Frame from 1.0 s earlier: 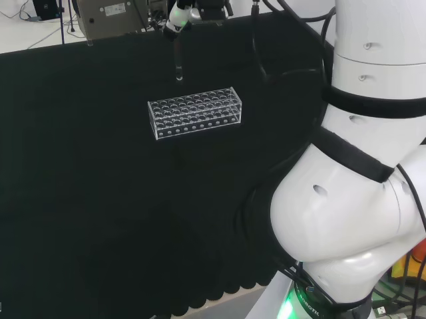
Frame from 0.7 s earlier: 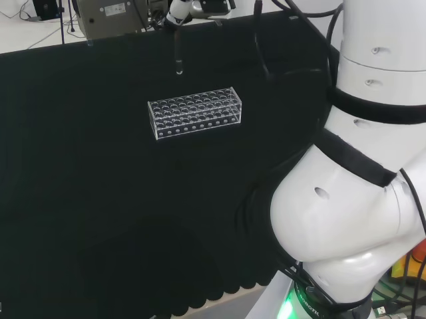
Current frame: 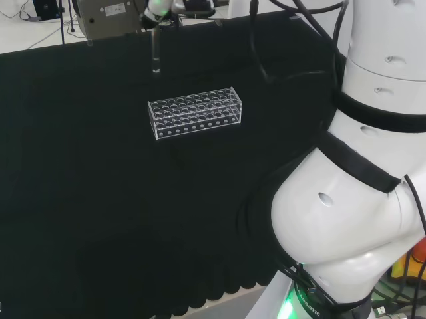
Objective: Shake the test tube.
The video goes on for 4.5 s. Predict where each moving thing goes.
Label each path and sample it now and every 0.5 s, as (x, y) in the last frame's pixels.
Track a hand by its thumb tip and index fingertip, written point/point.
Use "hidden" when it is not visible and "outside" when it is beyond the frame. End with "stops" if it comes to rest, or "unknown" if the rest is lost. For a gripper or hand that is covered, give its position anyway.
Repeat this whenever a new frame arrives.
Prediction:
clear glass test tube: (155, 45) (138, 44) (178, 43) (219, 35) (205, 40) (165, 47) (158, 48) (193, 45) (221, 39) (212, 42)
robot hand: (148, 24)/(157, 21) (130, 22)/(140, 19) (170, 22)/(180, 18) (211, 16)/(220, 12) (197, 19)/(206, 16) (158, 26)/(167, 22) (151, 27)/(160, 23) (184, 24)/(194, 20) (212, 19)/(221, 16) (204, 23)/(214, 19)

